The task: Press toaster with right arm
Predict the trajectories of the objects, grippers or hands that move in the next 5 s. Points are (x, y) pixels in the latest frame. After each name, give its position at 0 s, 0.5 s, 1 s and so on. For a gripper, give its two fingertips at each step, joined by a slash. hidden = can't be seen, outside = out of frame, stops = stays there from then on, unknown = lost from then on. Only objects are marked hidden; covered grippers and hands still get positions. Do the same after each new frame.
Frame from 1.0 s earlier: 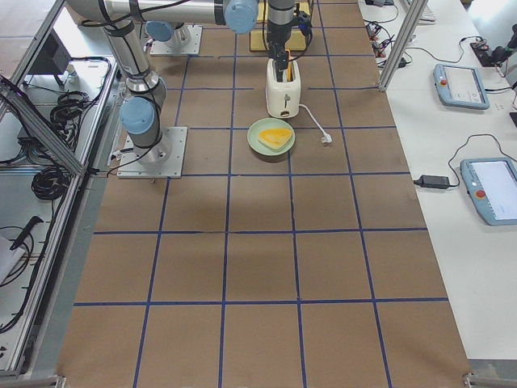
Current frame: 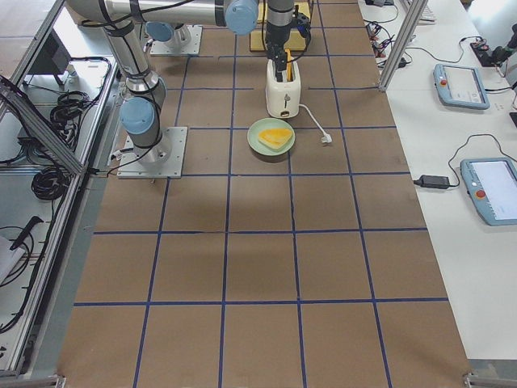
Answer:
toaster lever: (287, 98) (287, 98) (287, 98) (287, 98) (287, 98) (287, 100) (287, 103) (287, 105) (287, 107) stops
robot gripper: (279, 81)/(279, 78) (279, 82)/(290, 84) (278, 84)/(300, 91) (284, 90)/(297, 93) (288, 95)/(294, 96) (287, 99)/(292, 99) (286, 103)/(290, 103) (286, 104)/(290, 105) (286, 106)/(289, 107) stops

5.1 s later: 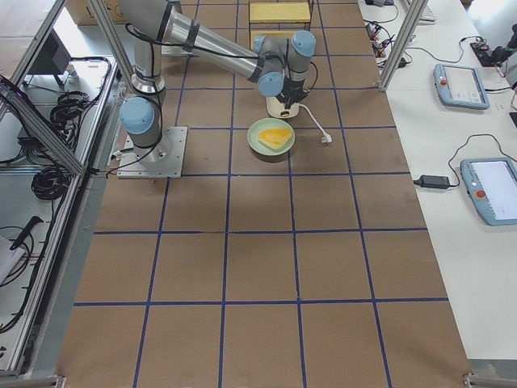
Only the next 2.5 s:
toaster lever: (287, 109) (287, 99) stops
robot gripper: (286, 108)/(289, 109) (292, 100)/(297, 101) (290, 91)/(298, 92) (283, 85)/(295, 84) (279, 81)/(287, 79) (279, 81)/(279, 78)

